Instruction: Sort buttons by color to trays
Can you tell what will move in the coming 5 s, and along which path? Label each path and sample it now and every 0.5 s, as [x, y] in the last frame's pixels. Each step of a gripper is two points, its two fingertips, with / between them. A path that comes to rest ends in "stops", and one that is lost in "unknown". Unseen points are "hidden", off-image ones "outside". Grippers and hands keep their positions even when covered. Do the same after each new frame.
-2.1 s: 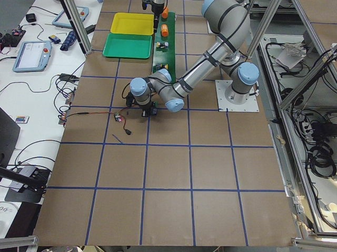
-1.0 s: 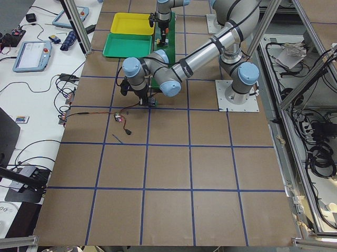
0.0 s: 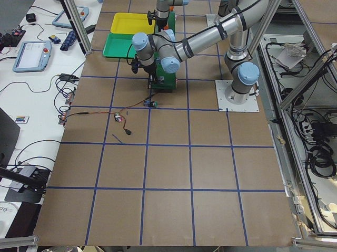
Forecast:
yellow push button: hidden hidden [149, 17] [144, 17] [143, 21] [141, 24] [140, 28] stops
yellow push button: hidden hidden [162, 57] [162, 55] [162, 54] [162, 52] [162, 50] [162, 49] [162, 48] hidden hidden
green push button: [158, 80] [159, 80] [160, 80] [160, 78] hidden hidden hidden hidden hidden [161, 66] [161, 65]
green push button: [151, 104] [151, 104] [151, 104] [151, 104] [151, 104] [151, 104] [151, 104] [151, 101] [152, 95] [156, 81] [158, 78]
orange cylinder: [165, 25] [165, 23] [165, 22] [165, 21] [165, 19] [165, 18] [165, 17] [165, 16] [165, 14] stops
robot's left gripper: [156, 83]/[156, 79] [157, 82]/[157, 78] [157, 83]/[157, 73] [150, 84]/[151, 72] [146, 102]/[147, 90] [146, 107]/[148, 96] [148, 109]/[149, 98] [149, 107]/[150, 102] [152, 99]/[152, 95] [155, 83]/[155, 79] [159, 81]/[158, 77]
robot's right gripper: [161, 42]/[160, 39] [153, 30]/[153, 27] [148, 20]/[147, 17] [143, 19]/[142, 17] [139, 22]/[138, 20] [139, 24]/[137, 19] [141, 23]/[138, 16] [144, 20]/[142, 12] [145, 19]/[144, 11] [148, 19]/[147, 11] [152, 25]/[151, 17]

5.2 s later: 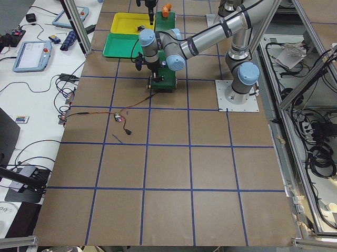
yellow push button: hidden hidden [163, 40] [163, 39] [163, 38] [163, 36] [163, 35] [163, 34] [159, 29] [154, 23] [148, 16]
green push button: [161, 64] [161, 62] [161, 61] [161, 59] [161, 57] [161, 55] [161, 54] [161, 52] [161, 51] [161, 49] [161, 48]
green push button: [158, 79] [159, 78] [159, 77] [159, 76] [159, 74] [159, 72] [159, 70] [159, 68] [160, 66] [160, 64] [160, 63]
robot's left gripper: [158, 82]/[158, 78] [158, 83]/[158, 76] [158, 75]/[158, 64] [163, 59]/[163, 48] [171, 52]/[171, 41] [171, 53]/[171, 42] [173, 50]/[173, 39] stops
robot's right gripper: [152, 25]/[152, 17] [151, 26]/[150, 19] [151, 28]/[150, 20] [151, 29]/[150, 21] [154, 32]/[154, 25] [158, 30]/[158, 23] [163, 34]/[163, 27] [163, 35]/[163, 28] [162, 33]/[162, 30] [159, 28]/[158, 26] [148, 17]/[147, 14]

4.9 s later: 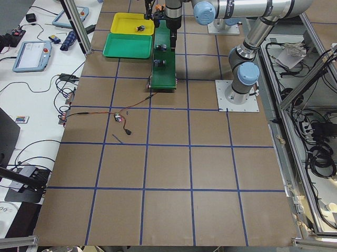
yellow push button: [149, 17] [142, 13] [140, 16] [138, 20] [137, 23] stops
green push button: [161, 48] [161, 46] [161, 44] [161, 43] [161, 42] [161, 40] [162, 39] [162, 38] [162, 36] [159, 33] [156, 31]
green push button: [160, 63] [160, 62] [160, 60] [160, 58] [160, 56] [160, 55] [160, 53] [160, 52] [160, 50] [160, 49] [160, 47]
robot's right gripper: [149, 18]/[148, 16] [142, 14]/[141, 11] [138, 16]/[136, 13] [138, 17]/[135, 10] [143, 14]/[141, 7] [150, 21]/[149, 14] [157, 31]/[157, 23] [161, 35]/[161, 28] [163, 37]/[162, 31] [162, 38]/[162, 33] [160, 35]/[159, 32]

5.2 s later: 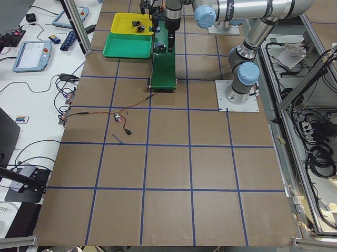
green push button: [154, 29] [145, 35] [137, 40] [134, 42] stops
green push button: [160, 47] [160, 46] [161, 44] [161, 43] [161, 41] [161, 40] [161, 39] [161, 38] [161, 37] [157, 34] [150, 35]
robot's right gripper: [155, 32]/[155, 29] [142, 31]/[141, 27] [135, 36]/[134, 32] [135, 38]/[134, 30] [145, 31]/[144, 23] [158, 32]/[157, 25] [161, 35]/[160, 28] [161, 38]/[160, 31] [158, 39]/[158, 36] [155, 36]/[154, 34] [144, 36]/[144, 34]

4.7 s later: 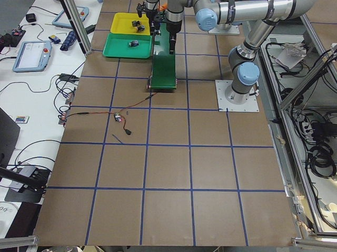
green push button: [155, 33] [147, 37] [139, 41] [138, 44] [138, 47] stops
robot's left gripper: [171, 54]/[172, 44] [171, 55]/[172, 44] [172, 55]/[172, 44] [172, 55]/[172, 44] [172, 55]/[173, 45] [171, 55]/[172, 45] [168, 55]/[169, 44] [164, 49]/[166, 38] [164, 47]/[166, 37] [167, 46]/[168, 36] [169, 46]/[171, 36]
robot's right gripper: [152, 35]/[151, 32] [141, 37]/[140, 34] [135, 42]/[135, 39] [137, 48]/[136, 45] [136, 44]/[135, 37] [137, 33]/[136, 26] [140, 23]/[139, 15] [144, 10]/[143, 2] [146, 6]/outside [151, 8]/outside [153, 2]/outside

